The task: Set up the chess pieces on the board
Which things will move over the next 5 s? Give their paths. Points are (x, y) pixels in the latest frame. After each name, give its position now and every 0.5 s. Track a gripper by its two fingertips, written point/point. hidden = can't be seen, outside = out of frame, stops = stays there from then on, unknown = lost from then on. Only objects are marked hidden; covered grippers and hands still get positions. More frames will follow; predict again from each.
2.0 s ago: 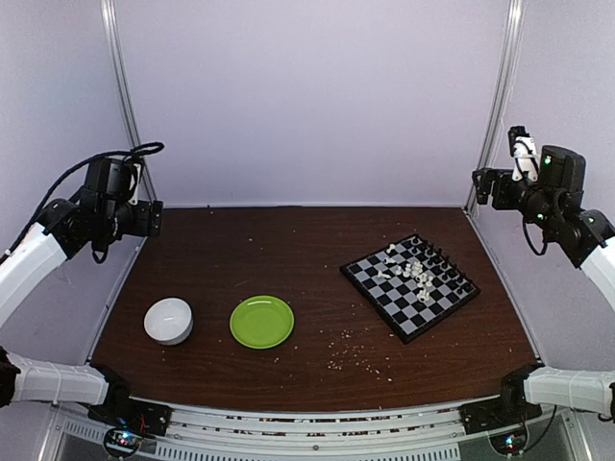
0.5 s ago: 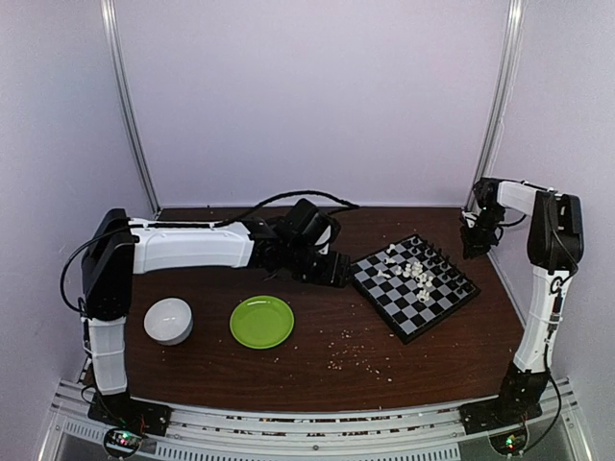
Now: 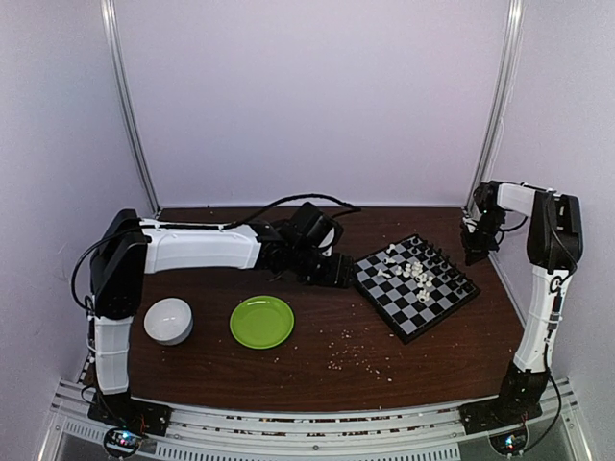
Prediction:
chessboard: (410, 286) (409, 286) (406, 287) (401, 288) (397, 289) (390, 298) (384, 306) (378, 311) (373, 314) (370, 317) (369, 317)
tall white chess piece: (415, 267) (414, 267) (411, 268) (407, 270) (403, 271) (394, 279) (384, 287) (378, 291) (373, 295) (370, 298) (369, 298)
tall white chess piece: (406, 271) (406, 271) (402, 271) (398, 272) (394, 273) (387, 281) (380, 290) (374, 294) (368, 297) (364, 300) (363, 300)
white pawn: (415, 274) (414, 274) (410, 275) (406, 276) (401, 278) (394, 286) (388, 294) (382, 299) (376, 302) (372, 304) (371, 304)
white pawn: (422, 294) (420, 295) (414, 296) (408, 297) (401, 299) (394, 308) (386, 317) (379, 323) (372, 327) (367, 330) (365, 330)
left gripper: (355, 265)/(351, 285) (343, 259)/(343, 273) (343, 252)/(344, 264) (344, 244)/(345, 253) (344, 236)/(346, 243) (340, 247)/(337, 256) (336, 259)/(329, 268) (332, 262)/(324, 272) (329, 264)/(320, 274) (326, 265)/(318, 274) (326, 253)/(323, 262)
right gripper: (467, 264)/(474, 262) (466, 280)/(472, 279) (464, 284)/(469, 283) (461, 289)/(467, 288) (458, 293)/(464, 292) (450, 296)/(456, 295) (441, 300)/(448, 299) (438, 308)/(445, 307) (435, 316)/(442, 315) (434, 323)/(441, 322) (442, 312)/(449, 311)

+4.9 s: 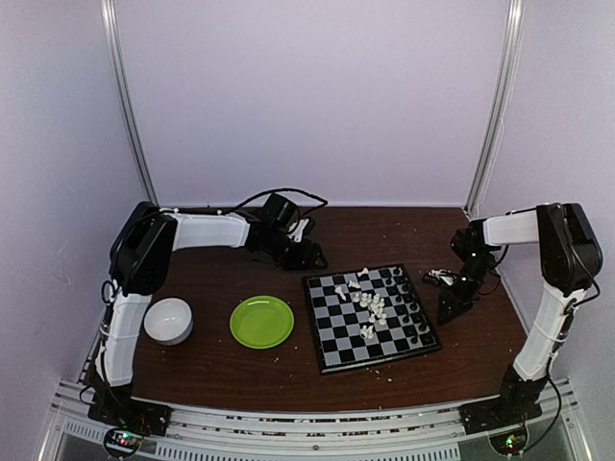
tall white chess piece: (369, 298) (369, 298) (369, 298) (369, 298) (369, 298) (369, 298) (369, 298) (369, 298) (369, 298) (367, 300) (353, 302)
left gripper: (325, 259)/(323, 268) (331, 227)/(324, 236) (340, 262)/(328, 274) (303, 276)/(293, 292) (293, 277)/(286, 293) (292, 274)/(284, 290) (291, 276)/(284, 292) (290, 278)/(284, 293) (290, 278)/(283, 293) (289, 278)/(283, 293) (279, 278)/(274, 294)
right gripper: (438, 324)/(445, 322) (459, 266)/(467, 267) (418, 264)/(426, 268) (387, 287)/(403, 294) (377, 293)/(392, 300) (373, 298)/(387, 303) (371, 293)/(384, 299) (369, 297)/(381, 302) (368, 298)/(379, 303) (365, 300)/(375, 304) (351, 301)/(358, 304)

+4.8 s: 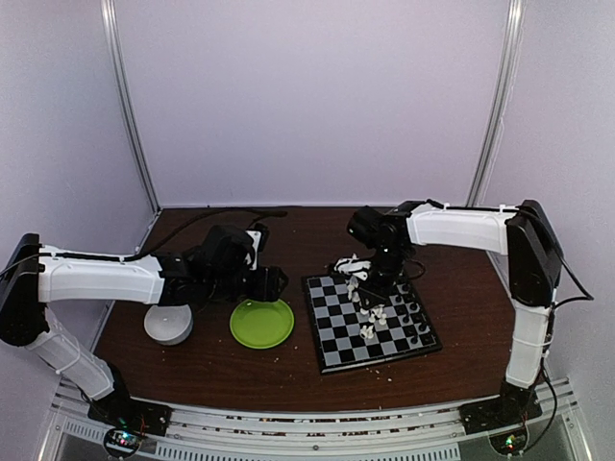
tall white chess piece: (364, 305) (341, 298) (323, 299) (320, 307) stops
left gripper: (287, 279)/(282, 294) (268, 278)/(264, 293) (251, 279)/(248, 294) (246, 280)/(243, 296) (246, 280)/(243, 296) (246, 281)/(243, 296) (247, 282)/(244, 297) (264, 281)/(260, 296) (285, 280)/(279, 294) stops
right gripper: (361, 304)/(369, 307) (338, 297)/(346, 300) (319, 297)/(327, 300) (315, 304)/(325, 307) (316, 305)/(326, 308) (315, 304)/(326, 307) (314, 303)/(327, 307) (355, 274)/(365, 278) (371, 282)/(383, 285) (361, 288)/(374, 292) (355, 289)/(368, 294)

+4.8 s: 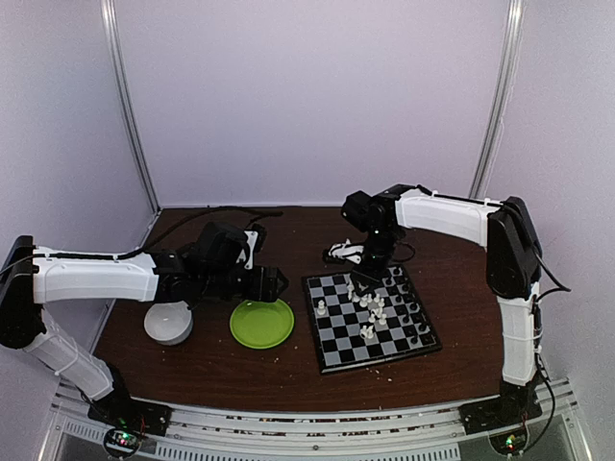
tall white chess piece: (363, 300) (363, 300) (363, 300) (354, 305) (331, 320) (322, 321) stops
left gripper: (288, 280)/(281, 295) (288, 280)/(281, 294) (288, 280)/(281, 294) (282, 282)/(275, 296) (264, 287)/(259, 302) (256, 288)/(251, 304) (255, 288)/(250, 304) (256, 289)/(251, 305) (256, 291)/(252, 306) (260, 288)/(255, 303) (266, 284)/(261, 299)
right gripper: (355, 288)/(368, 293) (356, 291)/(368, 295) (358, 295)/(367, 297) (351, 303)/(358, 305) (327, 318)/(336, 321) (318, 319)/(327, 322) (318, 317)/(327, 320) (317, 315)/(329, 318) (315, 313)/(329, 318) (332, 299)/(346, 304) (347, 297)/(360, 301)

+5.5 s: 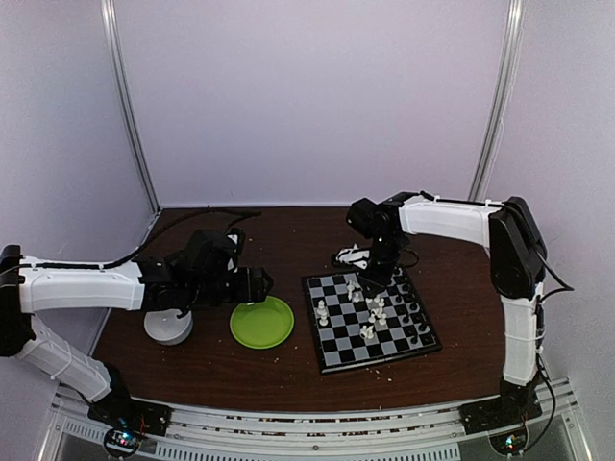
white pawn: (369, 299) (369, 299) (369, 299) (367, 294) (351, 303) (338, 315) stops
left gripper: (273, 280)/(267, 295) (274, 282)/(268, 296) (274, 282)/(269, 297) (275, 282)/(269, 297) (274, 282)/(268, 297) (272, 283)/(267, 297) (271, 284)/(266, 298) (272, 285)/(266, 299) (274, 284)/(268, 298) (302, 272)/(293, 287) (344, 296)/(335, 305)
right gripper: (363, 295)/(376, 298) (364, 296)/(374, 298) (365, 296)/(373, 298) (363, 291)/(371, 293) (348, 301)/(355, 303) (335, 313)/(342, 315) (332, 316)/(340, 317) (333, 317)/(342, 319) (333, 316)/(343, 319) (368, 291)/(381, 295) (403, 270)/(414, 275)

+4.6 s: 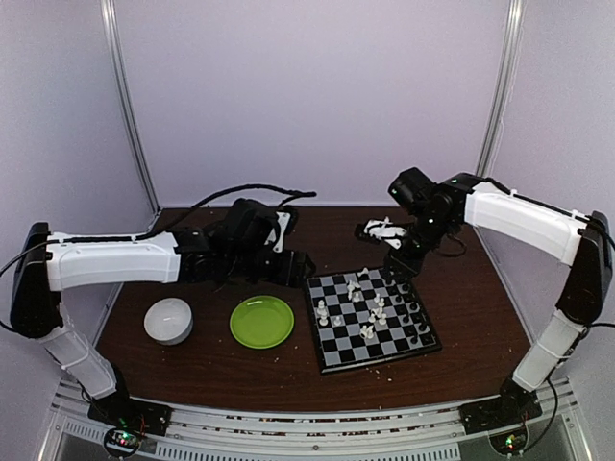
white pawn: (365, 330) (365, 330) (365, 330) (365, 330) (365, 330) (365, 330) (361, 330) (354, 331) (346, 333) (342, 337) (341, 337)
left gripper: (315, 266)/(306, 282) (354, 306)/(345, 314) (371, 328)/(362, 331) (369, 331)/(360, 335) (369, 330)/(360, 333) (367, 327)/(360, 331) (364, 327)/(356, 331) (357, 329)/(349, 332) (350, 331)/(342, 334) (346, 336)/(338, 338) (345, 337)/(337, 339)
right gripper: (386, 279)/(399, 283) (409, 267)/(419, 272) (418, 264)/(427, 268) (416, 267)/(424, 271) (415, 271)/(423, 274) (414, 274)/(422, 277) stops

